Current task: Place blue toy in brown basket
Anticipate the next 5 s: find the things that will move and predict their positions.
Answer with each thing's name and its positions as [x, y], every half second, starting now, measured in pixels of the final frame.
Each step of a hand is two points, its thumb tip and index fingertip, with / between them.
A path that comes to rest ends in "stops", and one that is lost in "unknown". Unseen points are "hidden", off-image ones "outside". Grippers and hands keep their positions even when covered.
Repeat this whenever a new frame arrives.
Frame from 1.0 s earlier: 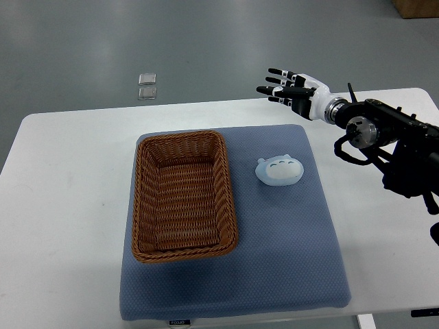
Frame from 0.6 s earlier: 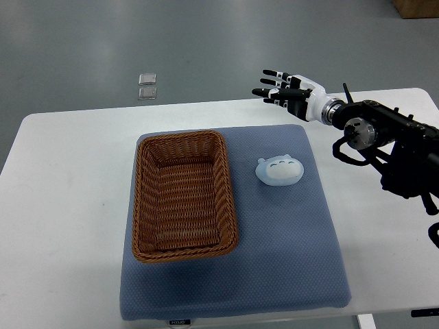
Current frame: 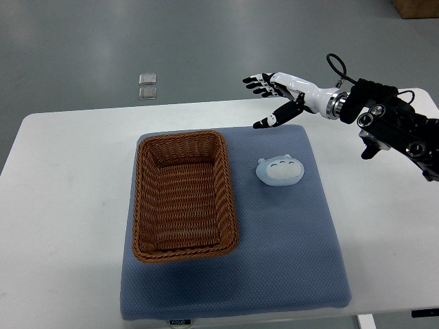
light blue plush toy: [280, 171] [280, 171] [280, 171] [275, 160] [271, 148] [245, 155] [205, 173] [175, 188] [174, 192] stops
white and black robot hand: [254, 125]/[244, 80] [279, 168]/[251, 127] [285, 183]/[259, 142] [280, 168]/[262, 137] [276, 153]/[266, 132] [250, 159]/[241, 141] [210, 178]/[197, 160] [192, 195]/[161, 163] [195, 157]/[175, 108] [236, 112]/[241, 84] [258, 101]/[270, 81]

